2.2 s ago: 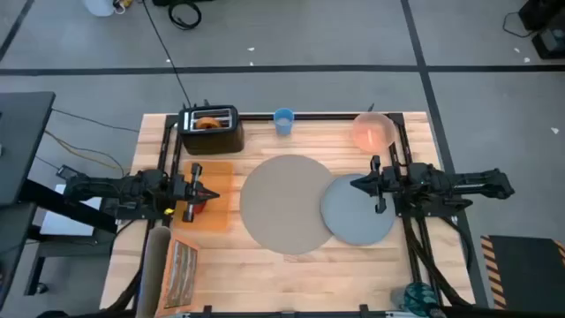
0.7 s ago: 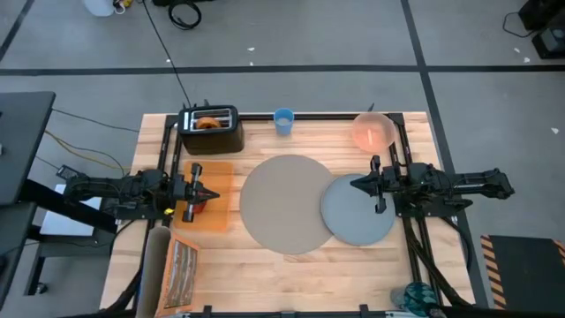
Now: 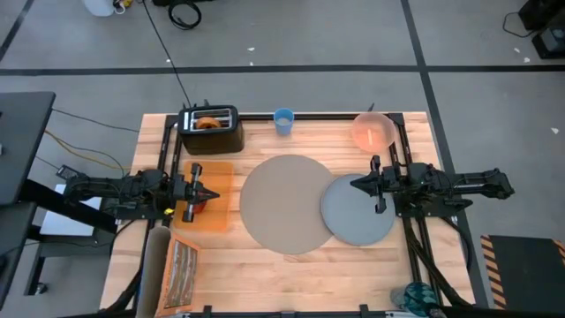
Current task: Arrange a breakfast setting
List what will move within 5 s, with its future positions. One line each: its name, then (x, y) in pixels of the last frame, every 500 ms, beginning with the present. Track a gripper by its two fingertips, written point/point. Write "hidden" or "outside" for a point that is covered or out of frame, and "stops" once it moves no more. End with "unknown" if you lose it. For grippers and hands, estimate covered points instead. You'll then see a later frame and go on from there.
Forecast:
blue-gray plate: (358, 209) (358, 209) (358, 209) (358, 209) (358, 209) (358, 209) (358, 209) (358, 208) (358, 208) (355, 206) (333, 216)
robot's right gripper: (350, 183)/(350, 182) (350, 183)/(350, 182) (350, 183)/(350, 182) (350, 182)/(350, 181) (348, 183)/(348, 182) (333, 214)/(333, 213) (337, 238)/(338, 237) (343, 247)/(344, 240) (347, 242)/(348, 234) (347, 239)/(347, 236) (340, 234)/(340, 233)

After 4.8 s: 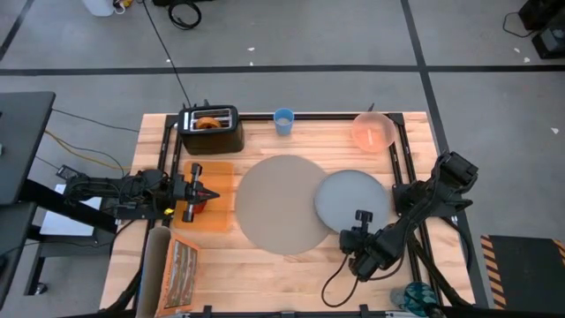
blue-gray plate: (353, 205) (303, 233) (268, 247) (260, 244) (261, 243) (268, 243) (276, 242) stops
round gray placemat: (285, 205) (285, 205) (285, 205) (285, 205) (285, 205) (291, 204) (299, 203) stops
robot's right gripper: (348, 236)/(348, 235) (320, 241)/(319, 241) (297, 268)/(297, 268) (296, 263)/(292, 260) (311, 222)/(310, 215) (322, 221)/(322, 214) (323, 191)/(326, 184) (352, 153)/(361, 146) (352, 144)/(364, 139) (350, 146)/(359, 143) (355, 143)/(358, 142)

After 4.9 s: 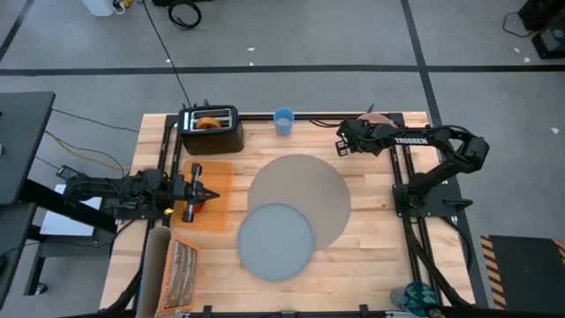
translucent pink bowl: (374, 133) (376, 133) (360, 145) (332, 165) (305, 185) stops
robot's right gripper: (355, 143)/(359, 142) (355, 142)/(356, 141) (340, 156)/(340, 156) (320, 204)/(319, 203) (312, 208)/(312, 207) (310, 210)/(309, 206) (301, 210)/(299, 201) (298, 217)/(297, 204) (284, 175)/(287, 160) (271, 136)/(275, 121) (279, 131)/(282, 120)

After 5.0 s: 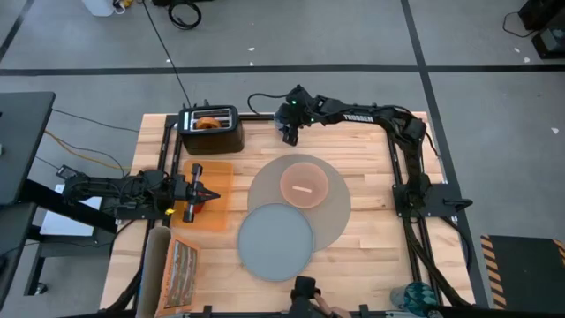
blue cup: (283, 122) (283, 122) (285, 122) (310, 133) (336, 154) (335, 151) (328, 148) stops
robot's right gripper: (279, 131)/(282, 120) (280, 130)/(281, 124) (281, 128)/(281, 127) (301, 132)/(301, 132) (334, 158)/(334, 158) (329, 156)/(329, 155) (322, 153)/(322, 153) (321, 152)/(323, 147) (323, 157)/(325, 147) (319, 208)/(317, 197) (304, 213)/(302, 201)

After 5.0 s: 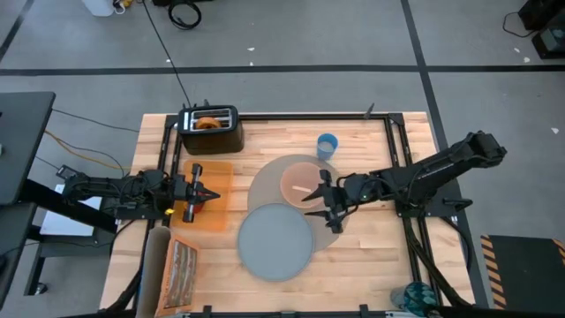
red apple: (194, 203) (194, 203) (194, 203) (194, 203) (194, 203) (194, 203) (196, 204) (201, 208) stops
robot's left gripper: (221, 196)/(221, 197) (218, 193)/(218, 193) (227, 181)/(227, 181) (209, 186)/(210, 186) (190, 197)/(201, 203) (188, 191)/(205, 199) (186, 194)/(204, 203) (194, 199)/(212, 206) (198, 201)/(215, 208) stops

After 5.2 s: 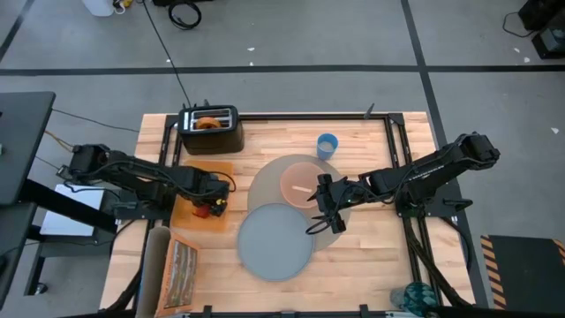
red apple: (202, 208) (206, 202) (254, 174) (267, 162) (264, 160) (267, 159) stops
robot's left gripper: (199, 199)/(215, 209) (204, 192)/(219, 203) (260, 163)/(272, 178) (268, 153)/(281, 166) (261, 153)/(276, 162) (258, 151)/(275, 157) (260, 157)/(277, 162) stops
robot's right gripper: (312, 218)/(308, 201) (315, 215)/(311, 200) (320, 207)/(316, 191) (327, 206)/(323, 190) stops

